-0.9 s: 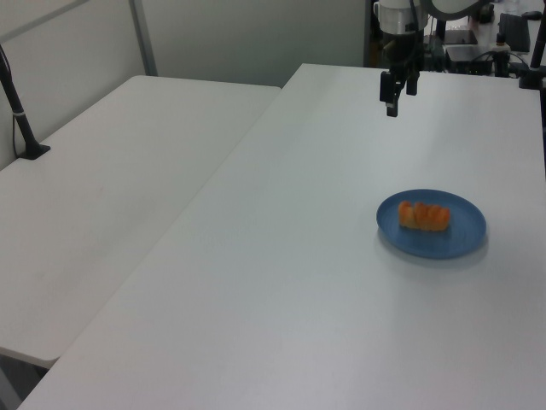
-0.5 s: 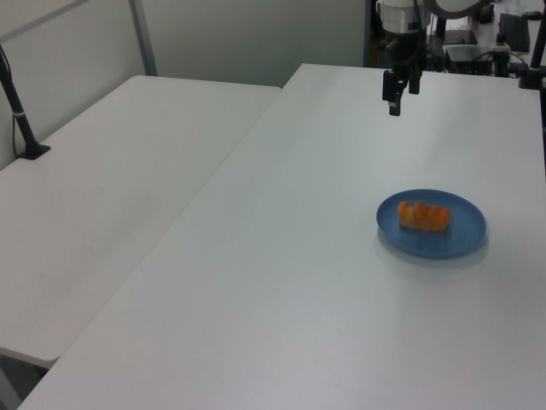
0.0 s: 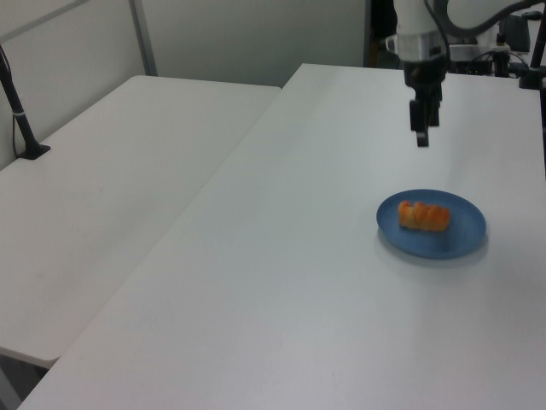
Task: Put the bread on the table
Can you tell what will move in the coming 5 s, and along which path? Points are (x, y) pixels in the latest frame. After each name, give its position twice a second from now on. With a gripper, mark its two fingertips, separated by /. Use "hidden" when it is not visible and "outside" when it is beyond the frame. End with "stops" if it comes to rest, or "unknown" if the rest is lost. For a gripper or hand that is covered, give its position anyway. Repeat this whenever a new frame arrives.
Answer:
golden bread loaf: (424, 216) (424, 216) (422, 211) (414, 195) (407, 158) (403, 96) (396, 87) (390, 119) (382, 121) stops
gripper: (431, 124)/(421, 143) (432, 185)/(427, 206) (423, 211)/(419, 227) (417, 216)/(416, 221) (407, 160)/(404, 164) (401, 90)/(398, 93) (399, 85)/(396, 88) (390, 120)/(386, 124) (387, 116)/(375, 132) (390, 103)/(377, 119) (413, 71)/(400, 86)

